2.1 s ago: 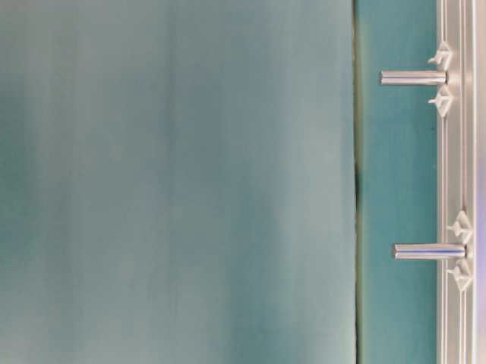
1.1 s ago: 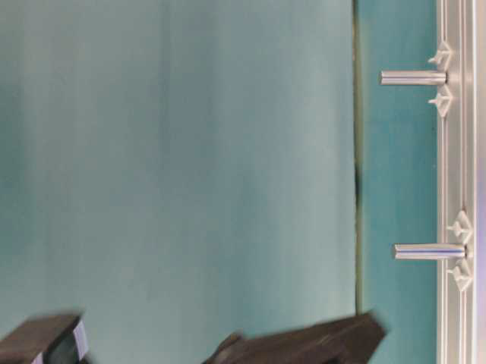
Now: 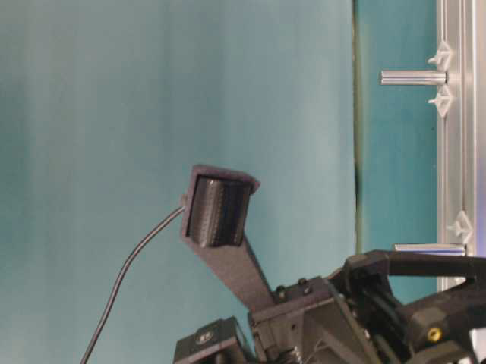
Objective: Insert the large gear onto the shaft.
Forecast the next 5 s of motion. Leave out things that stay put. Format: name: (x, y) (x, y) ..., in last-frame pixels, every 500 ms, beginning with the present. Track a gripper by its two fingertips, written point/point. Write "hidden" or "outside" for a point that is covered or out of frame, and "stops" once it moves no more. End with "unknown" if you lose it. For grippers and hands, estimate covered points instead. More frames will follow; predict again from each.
large blue gear: hidden hidden hidden hidden hidden hidden hidden hidden (436, 197) (354, 114) (372, 78)
black robot gripper: outside outside outside outside outside outside outside outside (432, 217)/(403, 192) (346, 120)/(312, 118) (370, 77)/(340, 79)

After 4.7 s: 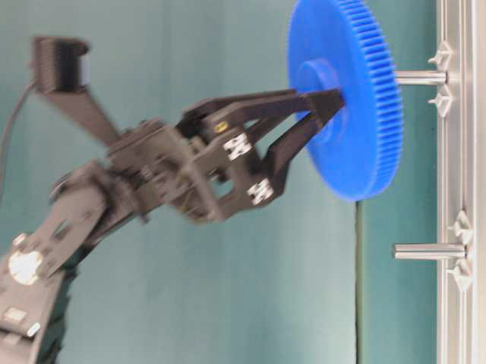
large blue gear: (345, 93) (389, 69) (387, 71) (386, 73) (385, 74) (385, 74) (386, 74) (386, 78) (385, 87) (385, 82) (384, 79)
black robot gripper: (341, 98)/(307, 99) (388, 64)/(360, 67) (383, 63)/(357, 67) (381, 65)/(356, 69) (380, 66)/(356, 71) (381, 63)/(357, 70) (381, 61)/(358, 70) (382, 66)/(359, 75) (385, 87)/(361, 92) (384, 74)/(358, 81) (383, 69)/(356, 76)

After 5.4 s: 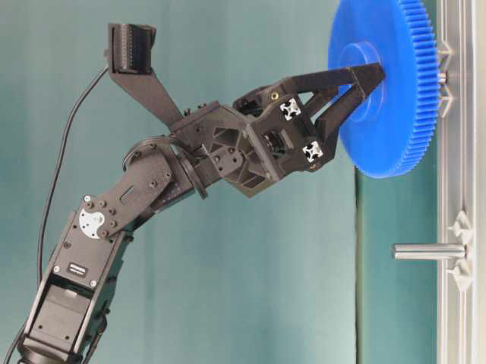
large blue gear: (384, 80) (384, 79) (384, 78) (384, 78) (385, 77) (385, 77) (385, 77) (385, 77) (384, 77) (392, 77) (434, 77)
black robot gripper: (383, 71)/(355, 78) (383, 68)/(356, 76) (384, 67)/(356, 74) (384, 67)/(357, 72) (381, 64)/(355, 68) (371, 50)/(345, 57) (362, 48)/(339, 55) (348, 63)/(333, 66) (338, 73)/(331, 74) (345, 68)/(340, 68) (331, 85)/(327, 85)

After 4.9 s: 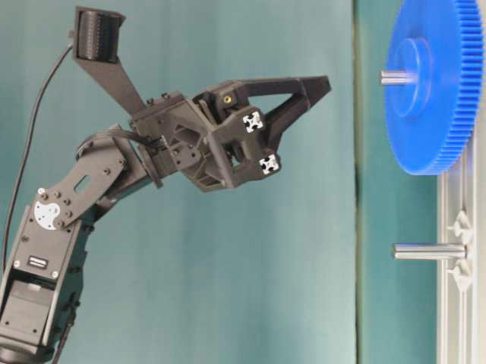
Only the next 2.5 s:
black robot gripper: (329, 83)/(325, 83) (321, 103)/(317, 103) (249, 169)/(245, 169) (245, 214)/(241, 213) (237, 206)/(235, 204) (234, 210)/(232, 208)

